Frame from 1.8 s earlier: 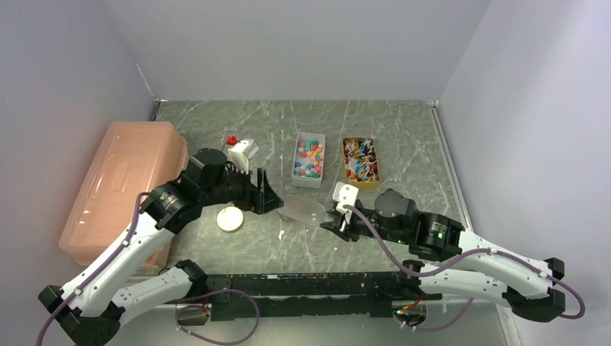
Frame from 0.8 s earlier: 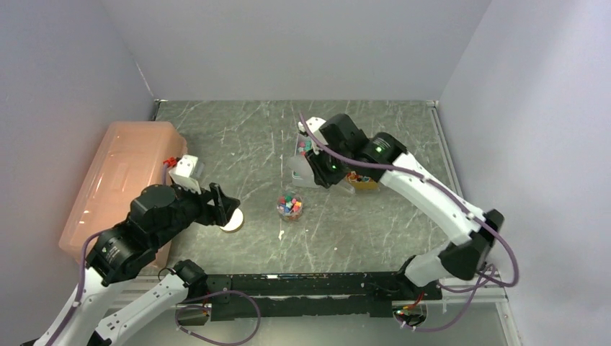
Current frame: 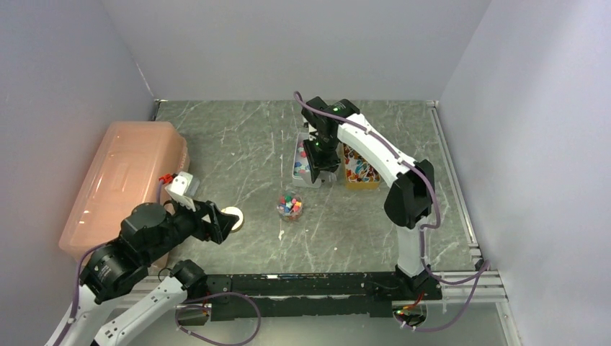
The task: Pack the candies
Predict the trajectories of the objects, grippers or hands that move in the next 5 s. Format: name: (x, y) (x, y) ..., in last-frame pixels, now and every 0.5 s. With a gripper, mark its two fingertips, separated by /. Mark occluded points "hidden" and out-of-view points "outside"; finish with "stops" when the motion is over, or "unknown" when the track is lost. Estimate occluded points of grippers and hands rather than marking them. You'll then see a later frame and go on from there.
clear plastic scoop: (322, 173) (318, 170) (315, 165) (313, 162) (312, 160) (314, 160) (316, 160) (315, 159) (318, 170) (314, 192) (307, 207)
robot's right gripper: (314, 181)/(322, 180) (311, 175)/(319, 175) (308, 172)/(315, 172) (307, 167)/(314, 168) (307, 160)/(314, 162) (310, 162)/(317, 162) (313, 163)/(320, 162) (312, 170)/(320, 167) (318, 179)/(325, 175) (320, 208)/(327, 203) (316, 220)/(322, 214)

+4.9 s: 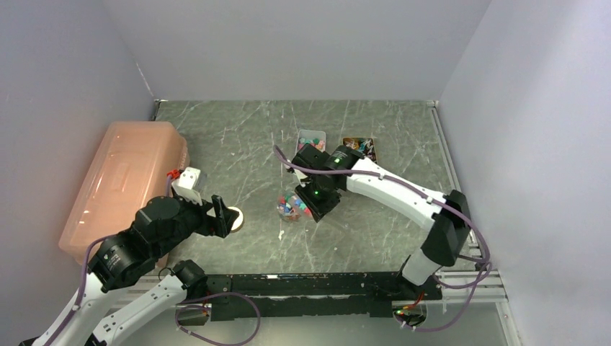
clear plastic scoop: (307, 206) (307, 208) (309, 211) (324, 216) (350, 211) hidden hidden hidden hidden hidden hidden
robot's right gripper: (317, 219)/(323, 214) (314, 221)/(321, 215) (316, 224)/(323, 219) (321, 225)/(328, 220) (340, 218)/(348, 214) (372, 191)/(381, 191) (391, 188)/(399, 190) (398, 191)/(405, 195) (402, 192)/(408, 196) (400, 192)/(408, 198) (398, 180)/(415, 192)

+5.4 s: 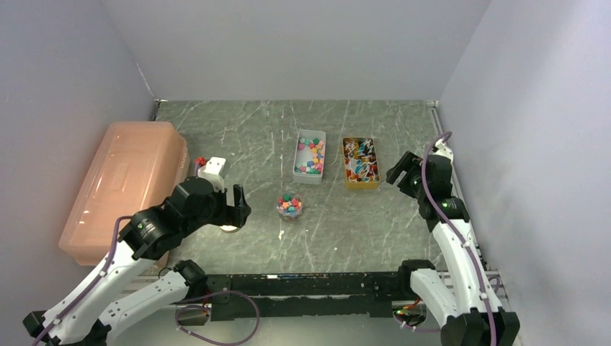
round gold lid: (230, 219) (230, 219) (230, 219) (230, 219) (230, 219) (228, 218) (228, 217) (228, 217) (238, 199) (263, 184) (286, 191)
robot's left gripper: (223, 204)/(250, 209) (220, 209)/(249, 207) (214, 220)/(239, 209) (220, 226)/(243, 213) (219, 226)/(242, 213) (217, 226)/(240, 214) (217, 224)/(241, 212) (218, 223)/(240, 213) (225, 203)/(248, 195) (251, 182)/(276, 179) (274, 190)/(299, 192)
robot's right gripper: (388, 172)/(409, 183) (347, 179)/(373, 181) (333, 196)/(361, 191) (337, 204)/(364, 198) (336, 205)/(363, 199) (335, 205)/(362, 199) (335, 205)/(362, 199) (336, 206)/(363, 199) (337, 207)/(364, 200) (341, 210)/(367, 204) (342, 211)/(369, 207)

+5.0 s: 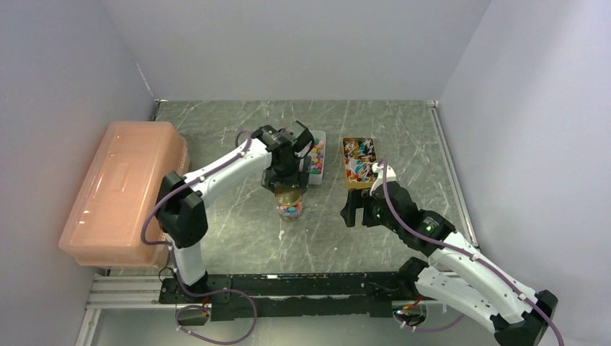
robot's left gripper: (275, 191)/(300, 193) (276, 197)/(300, 201) (276, 199)/(300, 204) stops
robot's right gripper: (342, 211)/(369, 207) (343, 211)/(370, 208) (343, 211)/(370, 208) (343, 211)/(370, 208) (343, 211)/(370, 208) (338, 212)/(364, 207) (334, 212)/(360, 207) (334, 212)/(359, 207) (334, 212)/(359, 207) (325, 216)/(348, 209) (307, 229)/(324, 218)

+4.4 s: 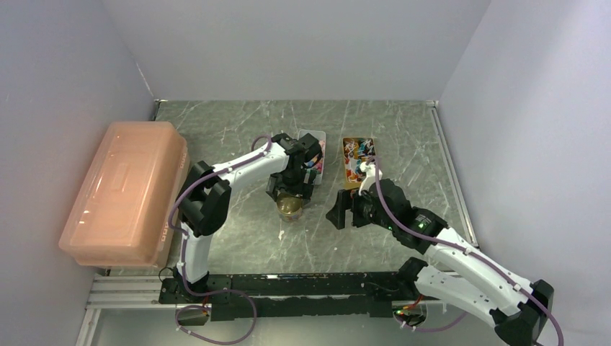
robot's right gripper: (327, 215)/(351, 208) (307, 228)/(325, 217) (305, 229)/(323, 218) (300, 223)/(302, 222) (289, 215)/(290, 214) (284, 207)/(284, 206) (284, 208)/(285, 207) (283, 214)/(283, 213) (288, 219)/(289, 219) (290, 207)/(290, 206) (291, 205)/(292, 205)

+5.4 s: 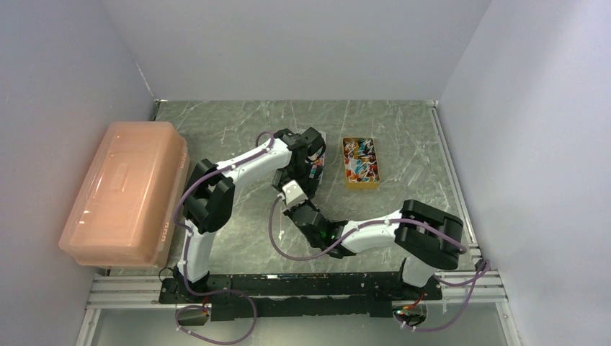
robot's left gripper: (284, 194)/(308, 200) (284, 194)/(308, 200) (284, 188)/(309, 195) (287, 177)/(311, 184) (281, 163)/(307, 170) (261, 178)/(286, 185) (270, 207)/(290, 215) (275, 208)/(295, 217) (281, 205)/(300, 218) (290, 196)/(308, 210) (295, 193)/(312, 207)
robot's right gripper: (294, 198)/(295, 198) (286, 200)/(287, 200) (282, 202)/(283, 202) (294, 218)/(295, 218) (293, 210)/(293, 210) (316, 208)/(320, 205) (324, 206)/(336, 200) (323, 210)/(339, 202) stops

